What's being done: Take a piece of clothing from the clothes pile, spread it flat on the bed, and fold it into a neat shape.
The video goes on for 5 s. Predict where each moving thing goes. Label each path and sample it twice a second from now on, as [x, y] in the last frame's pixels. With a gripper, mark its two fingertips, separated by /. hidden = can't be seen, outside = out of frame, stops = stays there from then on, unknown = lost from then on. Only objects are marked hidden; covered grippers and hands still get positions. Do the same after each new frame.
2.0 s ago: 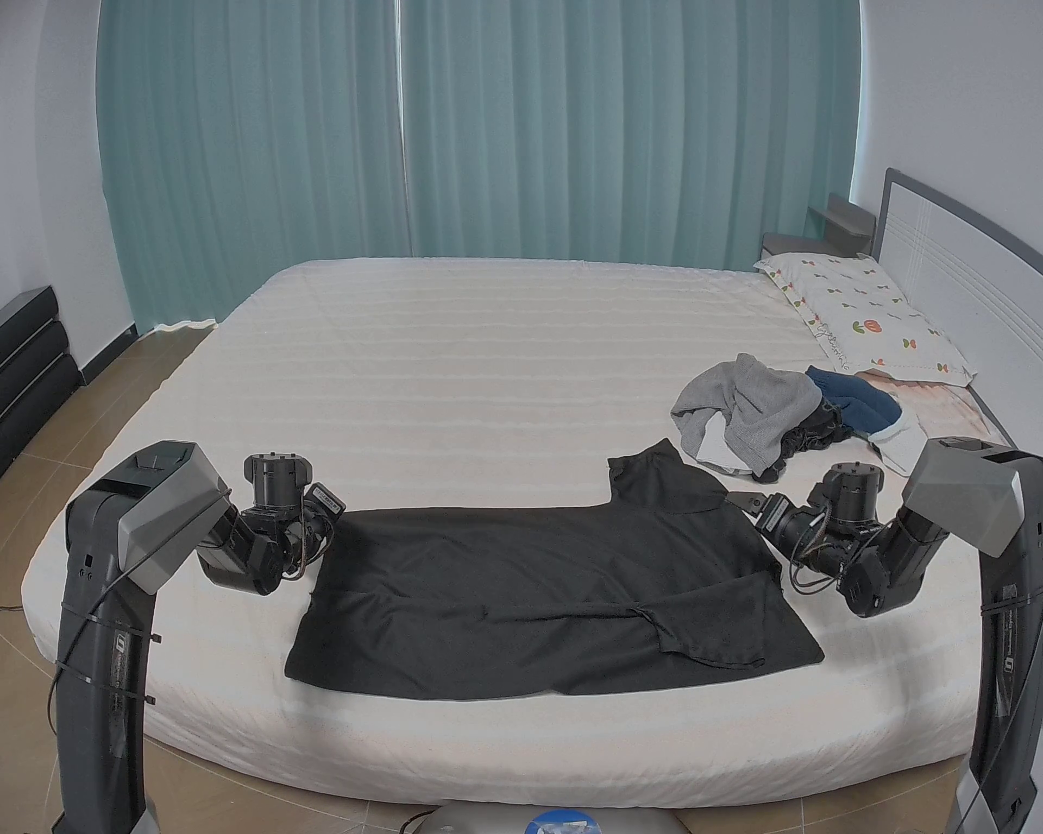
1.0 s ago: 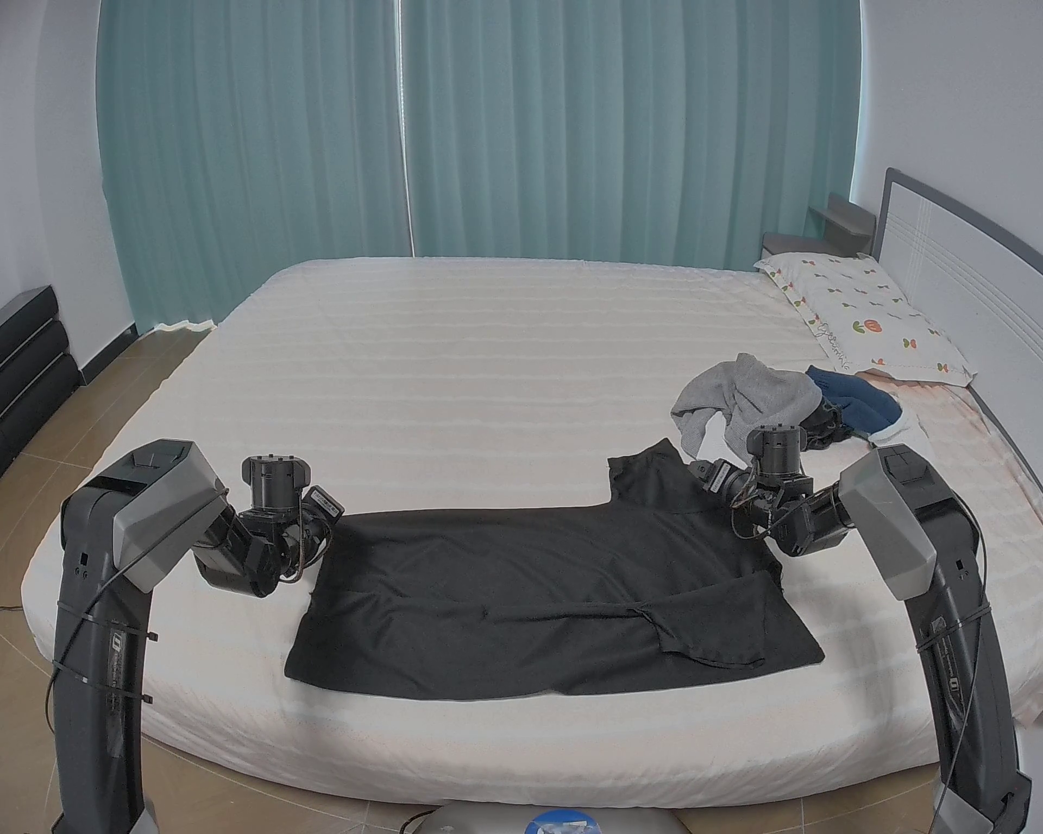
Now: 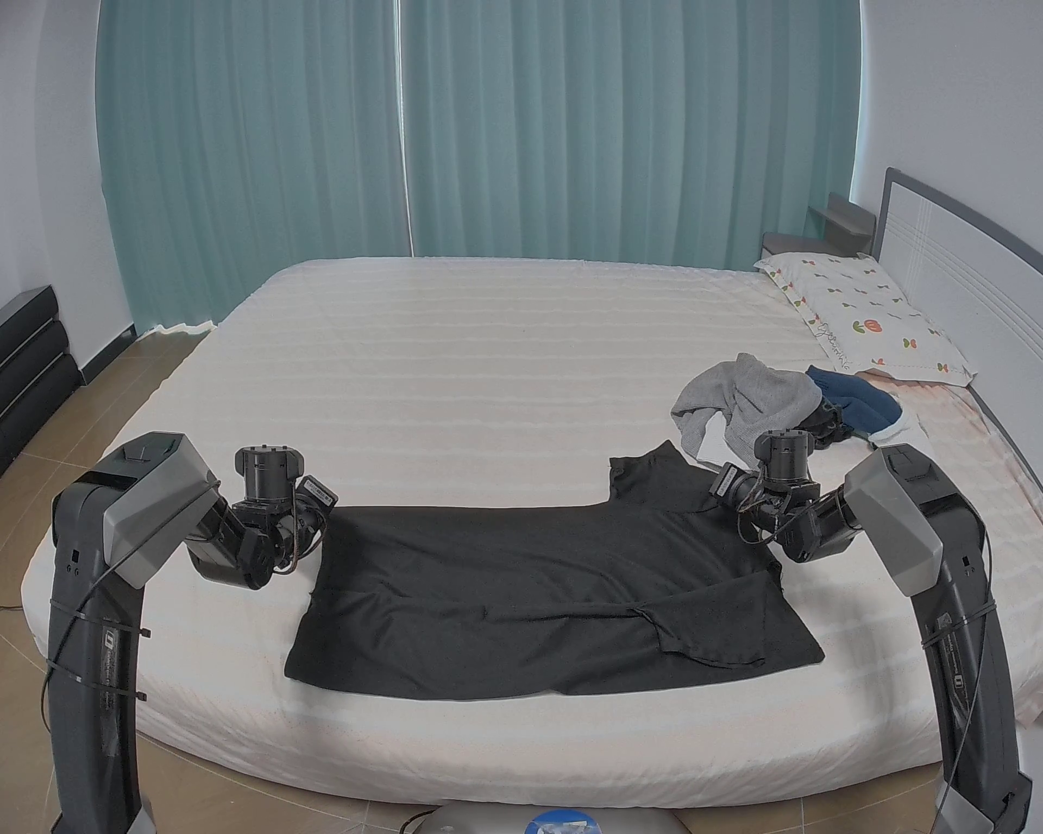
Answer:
black T-shirt: [556, 591] [554, 589] [552, 586] [551, 587] [551, 593] [554, 613] [556, 624] stops
robot's left gripper: [319, 509]/[321, 506] [303, 492]/[305, 489] [299, 492]/[301, 489] [300, 488]/[302, 485] [295, 509]/[298, 507] [290, 549]/[293, 547] [296, 598]/[303, 596] [265, 613]/[322, 588] [283, 566]/[327, 521] [302, 576]/[346, 533] [316, 559]/[318, 557]
robot's right gripper: [724, 476]/[726, 478] [742, 446]/[744, 448] [749, 450]/[751, 452] [763, 452]/[765, 453] [768, 464]/[770, 466] [780, 521]/[782, 523] [783, 566]/[785, 567] [768, 530]/[806, 558] [760, 501]/[789, 546] [755, 505]/[784, 551] [750, 506]/[780, 551]

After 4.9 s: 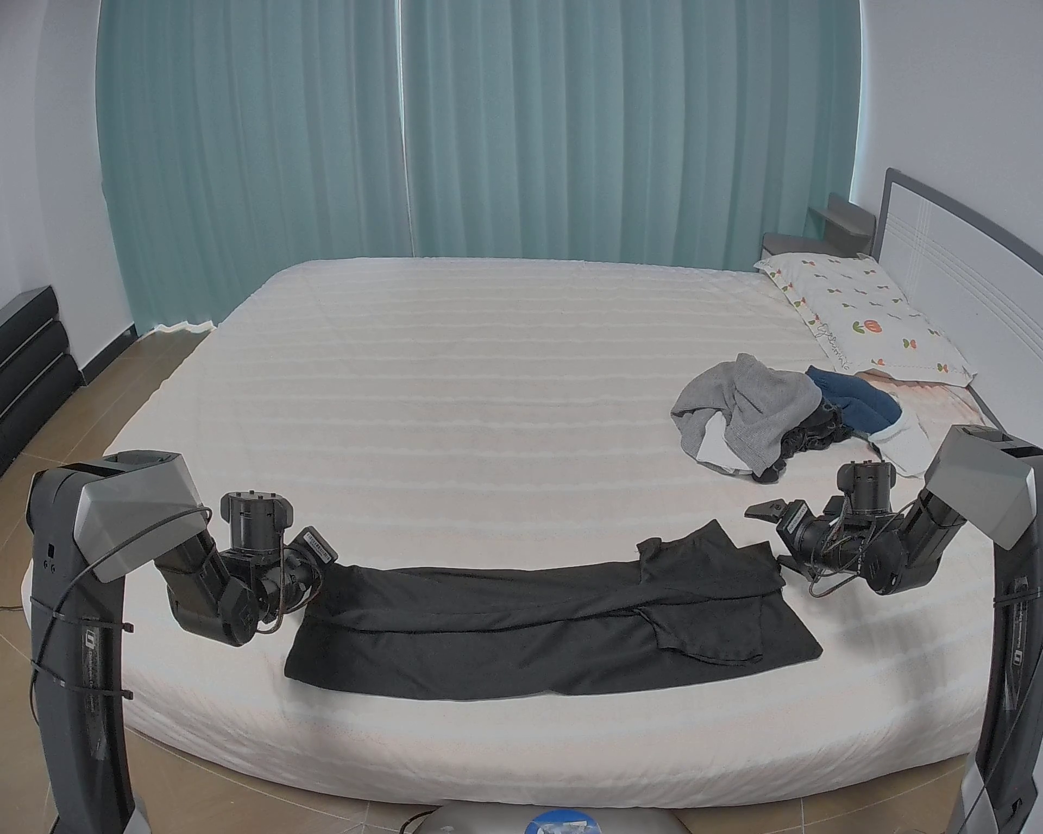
robot's left gripper: [320, 558]/[322, 556] [314, 561]/[316, 558] [312, 561]/[314, 559] [307, 561]/[309, 558] [288, 585]/[326, 537] stops
robot's right gripper: [751, 506]/[781, 551] [742, 510]/[773, 553] [769, 531]/[771, 533] [776, 525]/[777, 527] [760, 505]/[792, 545] [746, 486]/[780, 520] [723, 511]/[761, 538] [726, 537]/[745, 549] [752, 546]/[754, 547] [767, 549]/[769, 550] [770, 563]/[774, 566]

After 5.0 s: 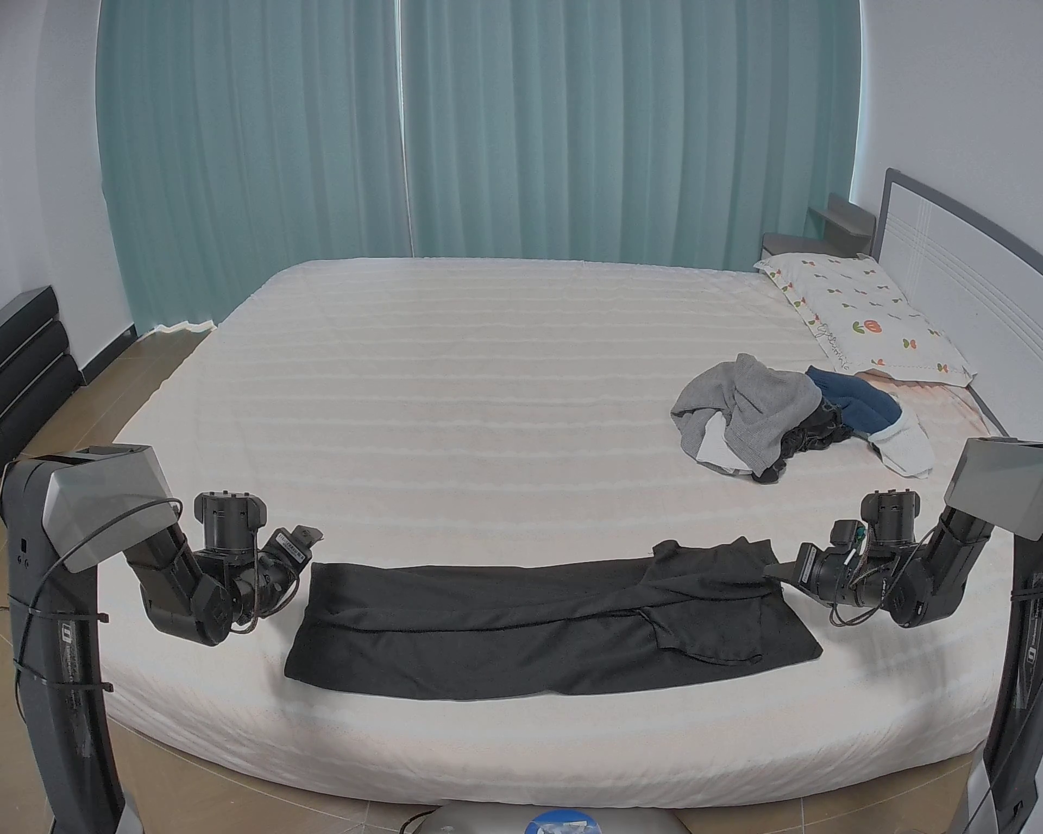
robot's left gripper: [282, 587]/[319, 537] [284, 610]/[331, 562] [301, 622]/[357, 580] [317, 633]/[374, 593] [328, 609]/[341, 599] [328, 606]/[331, 603] [297, 618]/[353, 579] [294, 609]/[350, 570] [315, 599]/[318, 597] [303, 569]/[306, 567] [305, 550]/[307, 547]
robot's right gripper: [770, 563]/[774, 566] [756, 520]/[793, 547] [751, 510]/[790, 552] [744, 528]/[781, 575] [743, 535]/[783, 581] [734, 548]/[776, 592] [729, 557]/[771, 600] [728, 556]/[771, 600] [728, 558]/[770, 602] [721, 570]/[766, 612] [722, 552]/[765, 596]

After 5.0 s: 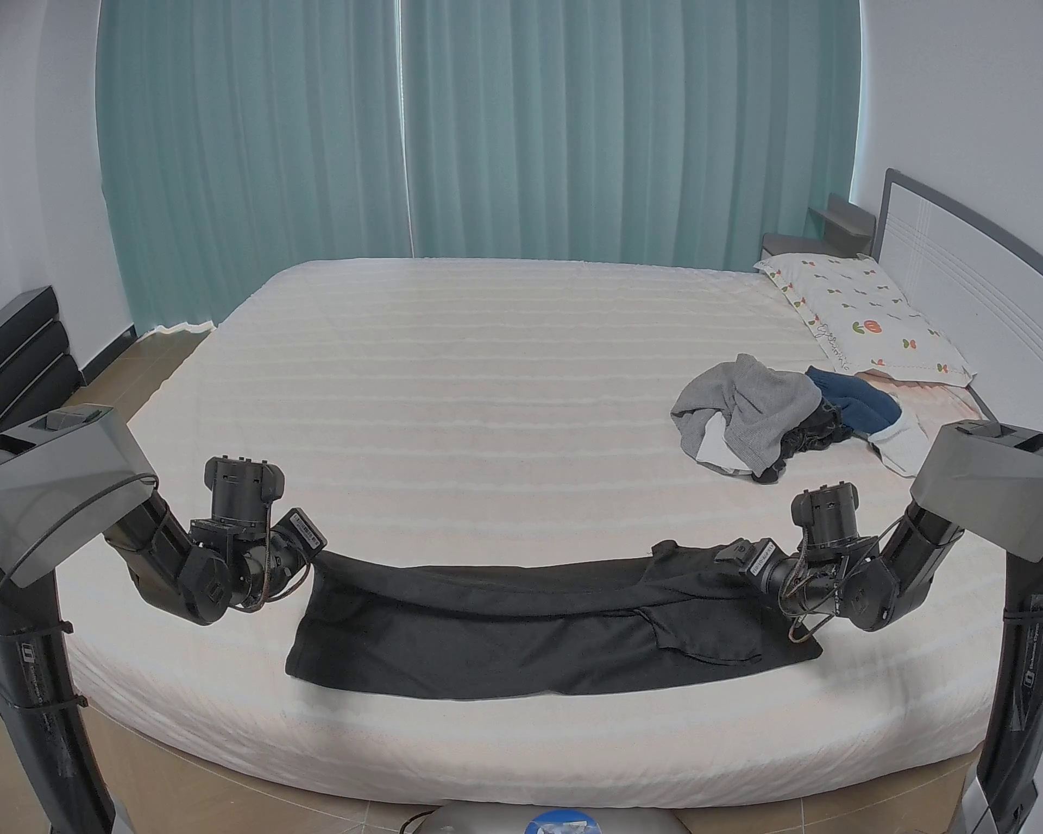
robot's left gripper: [305, 550]/[307, 547] [305, 549]/[308, 546] [305, 548]/[307, 545] [302, 518]/[305, 515] [292, 521]/[294, 519] [298, 586]/[301, 585] [293, 608]/[317, 598] [275, 604]/[331, 571] [291, 590]/[339, 547] stops
robot's right gripper: [722, 552]/[765, 596] [724, 539]/[765, 583] [747, 556]/[749, 559] [747, 512]/[749, 515] [760, 520]/[762, 523] [757, 567]/[760, 570] [747, 563]/[766, 578] [757, 503]/[795, 545] [731, 509]/[768, 549] [739, 532]/[749, 541] [745, 530]/[747, 533]

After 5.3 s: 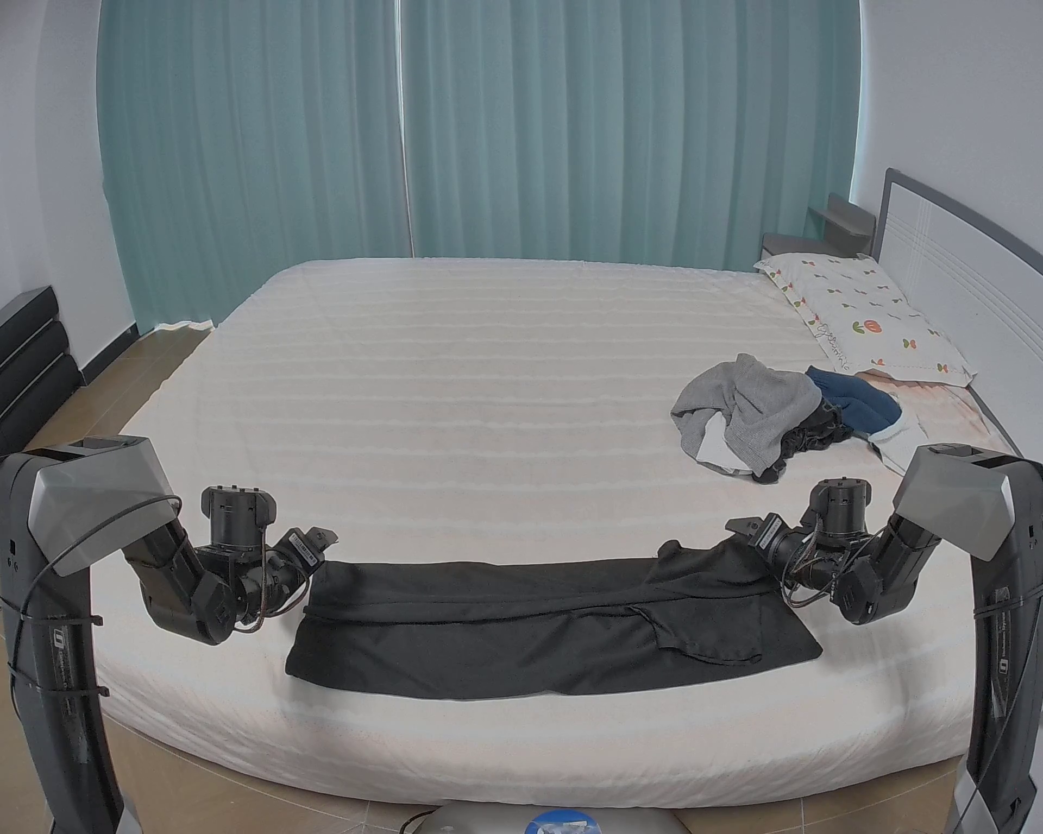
black T-shirt: [554, 622] [554, 622] [552, 621] [552, 621] [552, 621] [552, 621] [552, 621] [552, 621] [555, 614] [556, 599] [557, 595]
robot's left gripper: [287, 585]/[331, 539] [300, 578]/[344, 535] [312, 564]/[315, 562] [307, 563]/[312, 557] [295, 586]/[339, 544] [303, 610]/[358, 586] [305, 614]/[361, 593] [326, 604]/[330, 602] [325, 598]/[329, 596] [326, 591]/[330, 589] [331, 566]/[335, 563]
robot's right gripper: [734, 518]/[762, 549] [759, 500]/[791, 543] [764, 498]/[795, 542] [765, 499]/[796, 544] [763, 505]/[795, 549] stops

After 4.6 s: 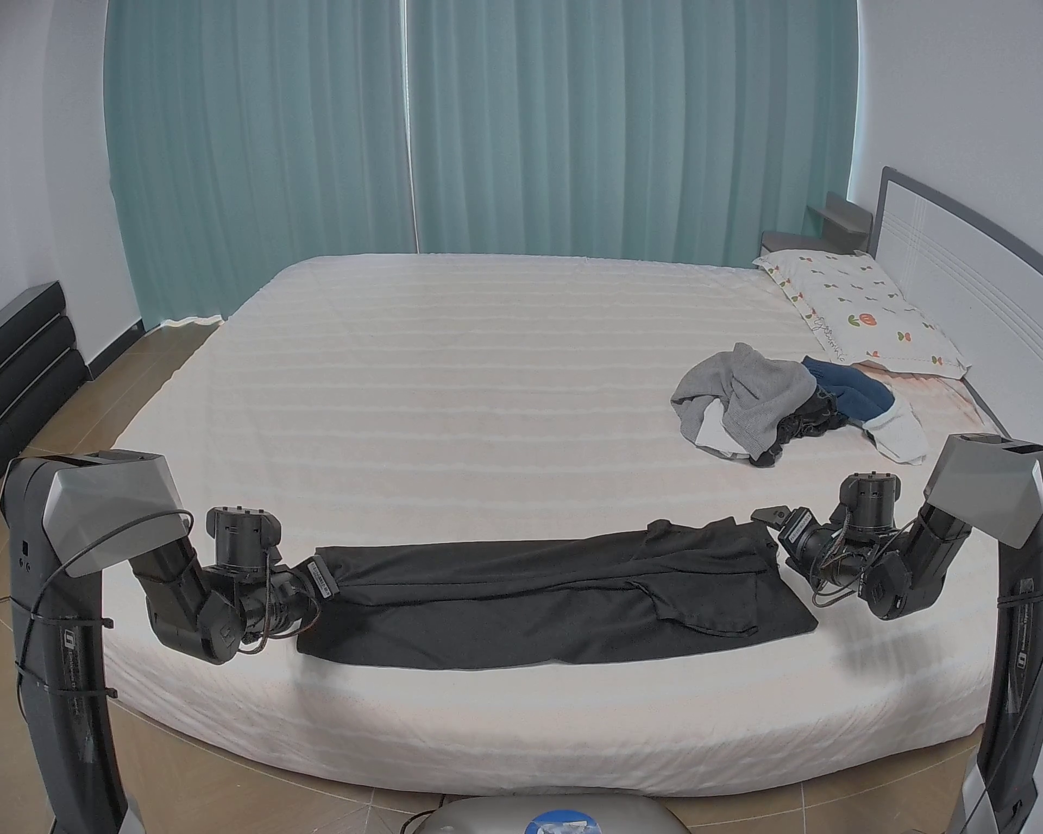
black T-shirt: [556, 596] [557, 595] [532, 595] [507, 596] [477, 596] [458, 600] [442, 603] [443, 596] [446, 578] [447, 568] [474, 568]
robot's left gripper: [327, 586]/[331, 584] [334, 565]/[338, 562] [343, 554]/[347, 552] [377, 537]/[382, 535] [431, 516]/[435, 513] [483, 522]/[488, 519] [476, 550]/[542, 507] [423, 588]/[483, 538] [372, 598]/[412, 537] [338, 581]/[367, 515] [322, 578]/[346, 511]
robot's right gripper: [758, 509]/[790, 554] [758, 509]/[790, 553] [762, 505]/[792, 552] [762, 506]/[792, 553] [760, 509]/[790, 556] [759, 510]/[790, 556] [757, 512]/[788, 558] [754, 515]/[785, 561] [749, 518]/[781, 564] [742, 520]/[774, 565] [725, 510]/[760, 556]

